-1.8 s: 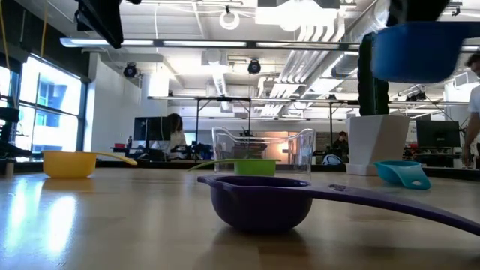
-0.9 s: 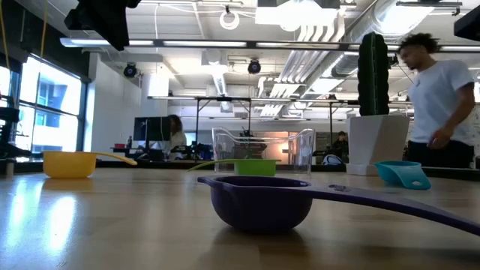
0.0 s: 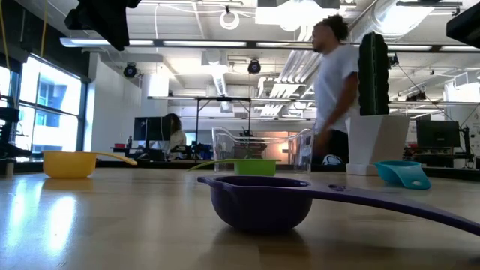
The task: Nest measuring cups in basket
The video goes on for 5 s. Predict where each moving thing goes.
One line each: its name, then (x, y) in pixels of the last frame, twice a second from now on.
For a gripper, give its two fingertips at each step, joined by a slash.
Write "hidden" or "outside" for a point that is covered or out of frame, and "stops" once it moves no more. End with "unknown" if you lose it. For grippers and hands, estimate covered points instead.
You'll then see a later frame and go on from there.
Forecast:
yellow measuring cup: (75, 164) (75, 164) (75, 164) (75, 164) (75, 164) (75, 164) (75, 160) (74, 156) (91, 138) (160, 100) (208, 89)
robot's left gripper: (123, 51)/(127, 47) (123, 51)/(127, 47) (123, 51)/(127, 47) (108, 77)/(112, 74) (81, 113)/(90, 110) (73, 135)/(80, 132) (65, 154)/(72, 152) (62, 167)/(65, 167) (91, 137)/(91, 137) (177, 43)/(177, 42) (197, 86)/(197, 85)
robot's right gripper: outside outside outside (439, 72)/(430, 78) (396, 77)/(391, 82) (379, 82)/(376, 87) (379, 82)/(376, 87) (379, 82)/(376, 87) (378, 82)/(375, 86) (359, 80)/(358, 84) (350, 83)/(351, 88)

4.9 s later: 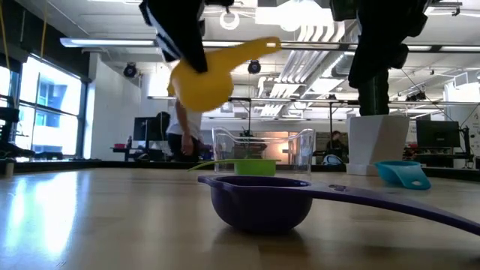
yellow measuring cup: (211, 78) (201, 127) (196, 150) (196, 165) (195, 170) stops
robot's left gripper: (202, 74)/(202, 73) (185, 131)/(184, 130) (173, 159)/(172, 159) (179, 159)/(173, 158) (168, 150)/(160, 148) (180, 104)/(174, 102) (160, 52)/(158, 50) (130, 20)/(130, 18) (125, 12)/(125, 9) (101, 51)/(102, 51) (97, 79)/(98, 79)
robot's right gripper: (350, 83)/(351, 88) (348, 84)/(349, 89) (348, 84)/(349, 89) (347, 84)/(348, 88) (339, 78)/(341, 83) (299, 53)/(306, 66) (255, 30)/(262, 45) outside (208, 62)/(219, 74) (208, 116)/(221, 124) (209, 146)/(223, 152)

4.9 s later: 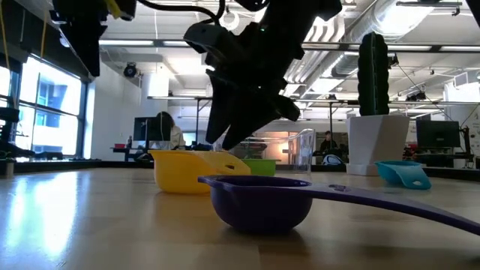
yellow measuring cup: (194, 170) (200, 171) (214, 167) (281, 131) (360, 86) (439, 41) hidden hidden hidden hidden hidden
robot's left gripper: (97, 76)/(98, 76) (96, 85)/(97, 85) (96, 85)/(97, 85) (96, 85)/(97, 85) (96, 85)/(97, 85) (96, 85)/(97, 85) (96, 85)/(97, 85) (97, 85)/(98, 85) (97, 84)/(98, 85) (97, 85)/(98, 85) (117, 81)/(119, 80)
robot's right gripper: (209, 142)/(223, 148) (213, 162)/(225, 166) (220, 173)/(221, 173) (244, 124)/(245, 125) (317, 69)/(317, 70) (398, 60)/(398, 60) outside outside outside outside outside

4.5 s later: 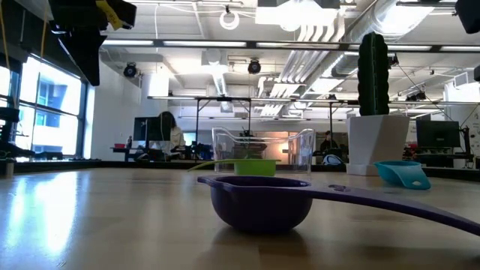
robot's left gripper: (97, 85)/(98, 85) (117, 81)/(119, 80) (133, 79)/(135, 76) (197, 81)/(204, 75) (223, 124)/(231, 118) (241, 148)/(249, 145) (240, 155)/(248, 153) (235, 169)/(244, 167) (240, 167)/(241, 167) (272, 131)/(273, 130) (251, 130)/(251, 130)
robot's right gripper: outside outside outside (394, 73)/(396, 83) (359, 69)/(363, 79) (354, 71)/(359, 81) (355, 71)/(359, 81) (354, 70)/(358, 80) (352, 70)/(356, 80) (340, 72)/(345, 80) (339, 70)/(345, 79)

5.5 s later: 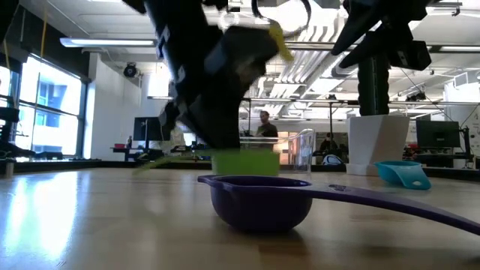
green measuring cup: (237, 164) (239, 168) (242, 171) (243, 172) (238, 175) (237, 176) (239, 176) (241, 176) (241, 176) (244, 176) (249, 175)
robot's left gripper: (235, 164)/(236, 164) (232, 178)/(235, 177) (234, 179)/(243, 176) (253, 143)/(264, 137) (225, 114)/(231, 110) (153, 64)/(155, 62) (137, 5)/outside outside (129, 12)/(132, 7) (131, 17)/(135, 12) (133, 16)/(137, 11)
robot's right gripper: (333, 56)/(339, 66) (335, 58)/(342, 68) (338, 61)/(344, 71) (339, 63)/(345, 73) (345, 62)/(351, 72) outside/(302, 13) outside (232, 9)/(240, 29) (241, 97)/(252, 110) (249, 144)/(262, 154) (252, 164)/(264, 171)

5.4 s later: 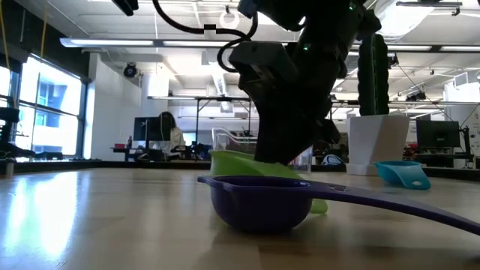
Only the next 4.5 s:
green measuring cup: (253, 175) (270, 156) (334, 57) (461, 22) hidden hidden hidden hidden hidden hidden
robot's right gripper: (257, 174)/(263, 177) (266, 164)/(267, 164) (308, 81)/(308, 81) (435, 43)/(435, 43) outside outside outside outside outside outside

